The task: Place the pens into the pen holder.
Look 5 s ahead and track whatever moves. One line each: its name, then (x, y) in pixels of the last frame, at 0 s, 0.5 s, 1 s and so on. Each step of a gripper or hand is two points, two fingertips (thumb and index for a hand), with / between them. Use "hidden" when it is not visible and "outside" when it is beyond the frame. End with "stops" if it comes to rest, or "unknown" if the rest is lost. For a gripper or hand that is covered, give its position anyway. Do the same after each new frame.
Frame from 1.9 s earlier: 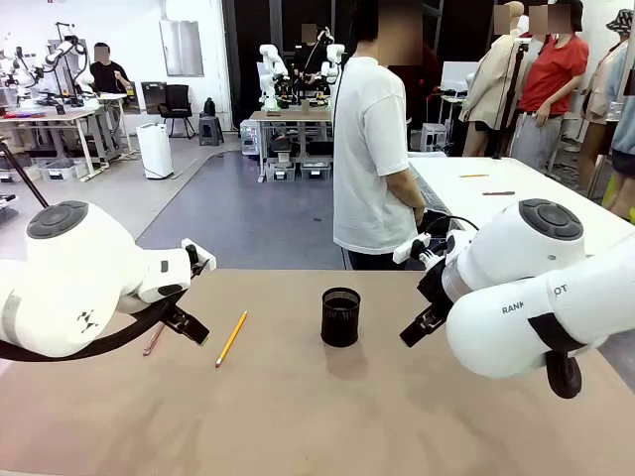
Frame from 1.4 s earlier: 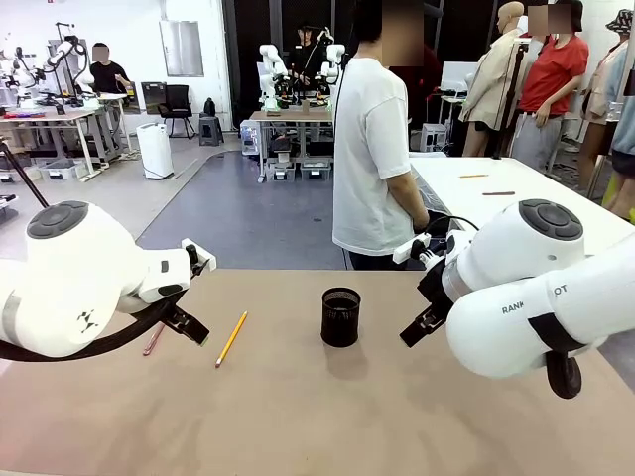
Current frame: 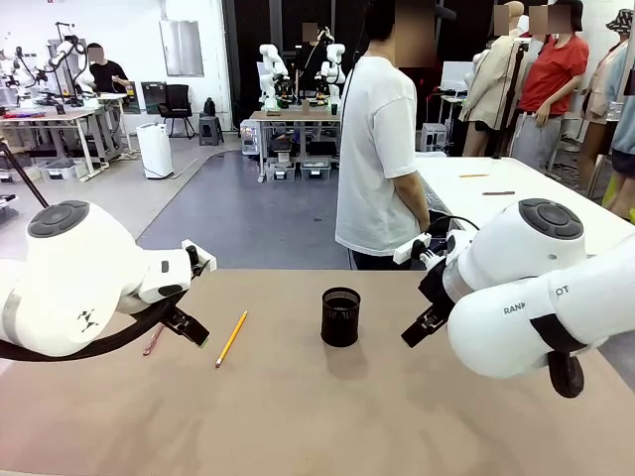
robot's left gripper: (202, 342)/(171, 321) (212, 339)/(182, 321) (211, 333)/(183, 316) (212, 335)/(184, 318) (224, 320)/(201, 301) (210, 283)/(197, 262) (178, 267)/(170, 244) (152, 244)/(145, 225) stops
robot's right gripper: (439, 318)/(407, 341) (465, 317)/(434, 346) (469, 319)/(438, 349) (468, 320)/(436, 349) (419, 314)/(389, 336) (437, 269)/(415, 291) (483, 233)/(467, 249) (507, 230)/(499, 245) (513, 231)/(508, 248) stops

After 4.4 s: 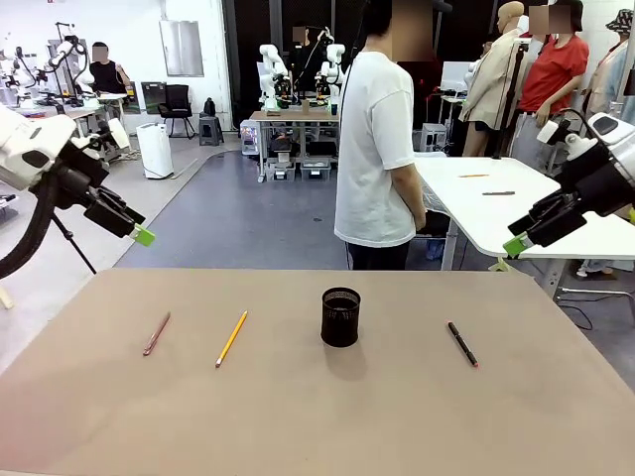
yellow pencil: (473, 176) (473, 176) (473, 176) (473, 176) (473, 176) (472, 176) (472, 176) (469, 159) (453, 160) (459, 164) (465, 171)
hand on the left: (425, 223)/(420, 230) (426, 222)/(421, 229) (427, 229)/(421, 235) (420, 241)/(412, 247) (413, 247)/(404, 252) (409, 248)/(400, 253) (405, 249)/(396, 254) (428, 225)/(421, 233) (447, 173)/(446, 180) (460, 164)/(460, 170) (467, 172)/(467, 178)
hand on the right: outside outside outside outside outside outside (456, 175)/(466, 175) (459, 160)/(463, 163) (447, 156)/(450, 161) (444, 161)/(449, 166) (470, 176)/(478, 179)
robot's left gripper: (150, 240)/(142, 221) (150, 240)/(142, 221) (150, 241)/(142, 221) (140, 243)/(134, 226) (140, 243)/(134, 227) (141, 243)/(134, 227) (183, 267)/(160, 256) (196, 285)/(167, 274) (199, 284)/(168, 274) (239, 318)/(202, 310) (249, 331)/(213, 321)
robot's right gripper: (513, 233)/(507, 250) (513, 235)/(508, 251) (513, 235)/(508, 251) (512, 222)/(509, 237) stops

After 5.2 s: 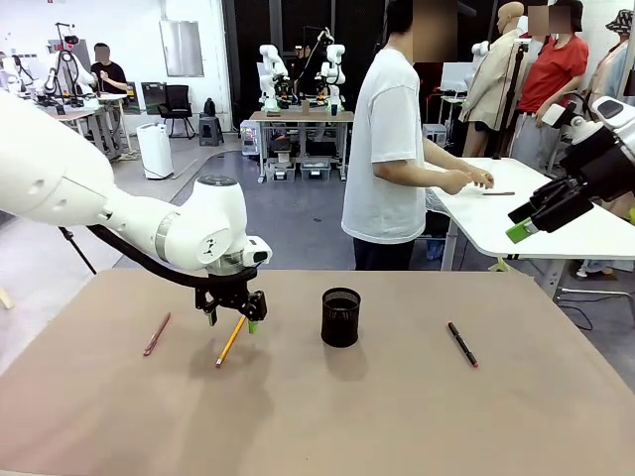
yellow pencil: (231, 339) (231, 339) (231, 339) (253, 312) (274, 284) (306, 241) (319, 213) (326, 214) (340, 234) (348, 248) (351, 273)
yellow pencil: (466, 175) (465, 178) (455, 163) hidden hidden hidden hidden (423, 161) (418, 162) (415, 164) (405, 169)
pink pen: (499, 193) (500, 189) (458, 159) hidden hidden hidden hidden (426, 158) (421, 160) (418, 163) (408, 168)
black pen: hidden hidden hidden hidden hidden hidden (520, 179) (430, 156) (421, 160) (417, 163) (408, 168)
hand on the left: (469, 176)/(469, 181) (466, 177)/(466, 182) (463, 163)/(465, 169) (488, 179)/(492, 185) (512, 195)/(520, 201) (525, 213)/(533, 218) (520, 180)/(523, 185) (434, 154)/(435, 160) (422, 189)/(420, 199) (415, 207)/(411, 216) (411, 191)/(410, 199)
hand on the right: (483, 183)/(492, 185) (489, 187)/(500, 189) (460, 157)/(465, 160) outside outside outside outside (426, 155)/(429, 161) (427, 156)/(428, 162) (423, 157)/(424, 165) (412, 162)/(415, 168)
robot's left gripper: (251, 331)/(215, 323) (255, 331)/(222, 324) (250, 327)/(235, 324) (244, 327)/(241, 326) (273, 290)/(271, 290) (313, 223)/(311, 223) (325, 192)/(323, 192) (332, 193)/(331, 192) (347, 215)/(346, 214) (358, 225)/(357, 224) (359, 239)/(358, 238)

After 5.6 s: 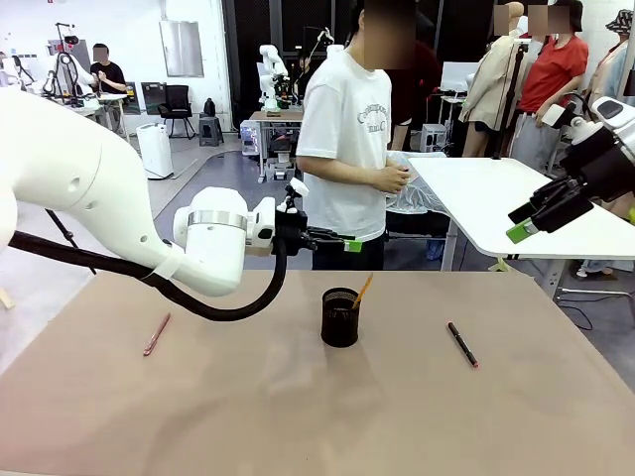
yellow pencil: (355, 302) (335, 308) (351, 307) (348, 310) (348, 310) (347, 312) (346, 312) stops
yellow pencil: (394, 175) (371, 182) (353, 193) (332, 221) (319, 273) (332, 301) (334, 306) stops
pink pen: (396, 174) (378, 183) (380, 197) (410, 214) (414, 215) (401, 220) (376, 216) (349, 247) (334, 286) (336, 309) (336, 309)
black pen: (397, 174) (379, 183) (383, 197) (411, 214) (415, 215) (401, 222) (383, 217) (403, 215) (417, 213) (395, 213) (368, 218)
hand on the left: (406, 172)/(408, 178) (378, 178)/(380, 183) (353, 188)/(358, 194) (322, 205)/(326, 213) (310, 250)/(308, 261) (333, 234)/(331, 245) (363, 215)/(366, 225) (340, 230)/(340, 239) (333, 244)/(328, 255) (363, 230)/(359, 241) (365, 212)/(368, 220)
hand on the right: (399, 167)/(405, 173) (380, 178)/(382, 187) (380, 193)/(377, 203) (408, 210)/(404, 220) (413, 212)/(409, 222) (398, 216)/(391, 229) (382, 217)/(374, 228) (400, 215)/(393, 228) (411, 212)/(405, 225) (394, 211)/(388, 222) (381, 217)/(377, 230)
robot's left gripper: (360, 247)/(354, 241) (339, 240)/(328, 228) (309, 250)/(301, 236) (255, 237)/(243, 223) (219, 231)/(205, 215) (174, 247)/(168, 227) (151, 259)/(149, 237) stops

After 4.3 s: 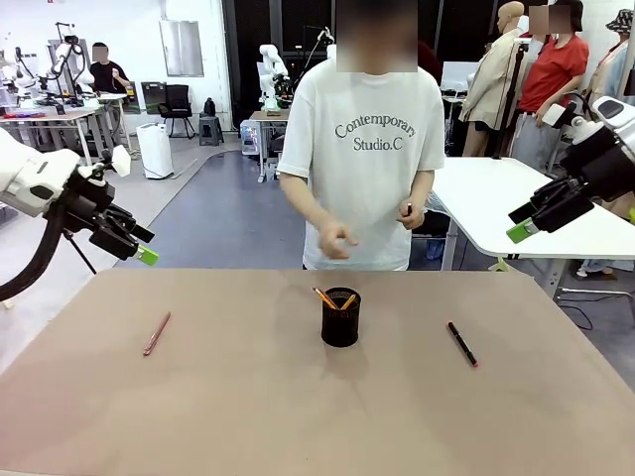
black pen: (409, 211) (374, 215) (359, 223) (337, 267) (332, 299) (337, 311) stops
hand on the left: (356, 242)/(347, 256) (373, 211)/(377, 219) (352, 213)/(356, 221) (330, 252)/(327, 259) (327, 266)/(320, 274) (323, 264)/(316, 271) (323, 267)/(316, 274) (319, 264)/(312, 271) (306, 257)/(302, 263) (295, 259)/(292, 265) outside
hand on the right: (405, 209)/(399, 220) (378, 214)/(372, 224) (385, 222)/(384, 238) (402, 246)/(401, 259) (416, 259)/(415, 269) (424, 261)/(425, 270) (424, 261)/(426, 270) (420, 265)/(423, 273) (406, 268)/(411, 275) (396, 256)/(397, 263) outside
robot's left gripper: (154, 260)/(152, 238) (154, 260)/(152, 238) (154, 260)/(152, 238) (154, 260)/(152, 238) (154, 260)/(151, 238) (151, 263)/(141, 243) (155, 251)/(129, 235) (153, 260)/(120, 250) (154, 261)/(121, 251) (138, 284)/(100, 276) (167, 304)/(129, 299)

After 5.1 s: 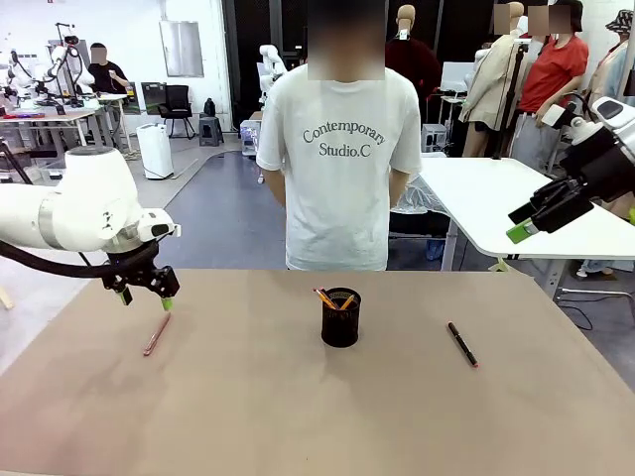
pink pen: (157, 334) (157, 334) (157, 334) (157, 334) (157, 334) (157, 334) (157, 334) (157, 335) (166, 330) (189, 305) (203, 285)
robot's left gripper: (166, 307)/(129, 301) (169, 324)/(135, 317) (169, 324)/(135, 317) (172, 325)/(138, 319) (175, 329)/(142, 323) (177, 328)/(144, 322) (173, 327)/(149, 323) (167, 325)/(160, 324) (169, 324)/(165, 323) (200, 294)/(198, 294) (215, 270)/(215, 269)

